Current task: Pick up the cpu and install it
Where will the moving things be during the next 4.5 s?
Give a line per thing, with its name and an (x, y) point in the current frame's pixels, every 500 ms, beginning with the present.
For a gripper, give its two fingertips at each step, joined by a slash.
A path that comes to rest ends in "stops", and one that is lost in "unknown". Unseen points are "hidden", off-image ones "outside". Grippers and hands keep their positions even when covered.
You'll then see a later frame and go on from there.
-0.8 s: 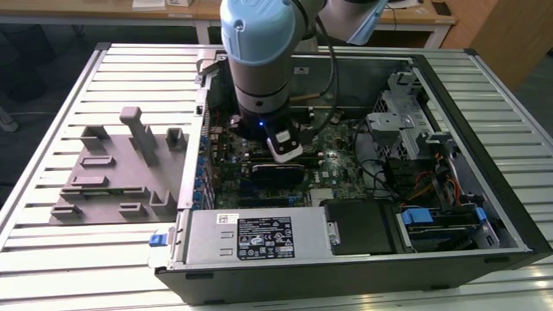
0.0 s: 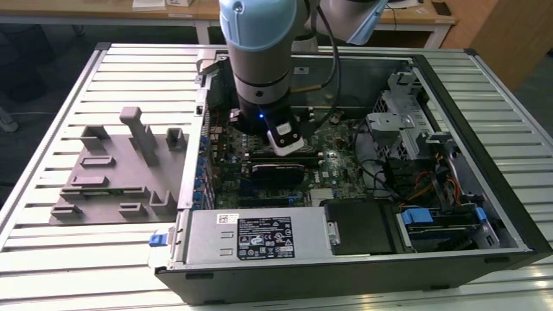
gripper: (267, 141)/(267, 141) (268, 139)/(267, 139) (269, 140)/(268, 140) (274, 139)/(273, 139) (278, 136)/(278, 136) (283, 133)/(283, 133) (288, 133)/(288, 133) stops

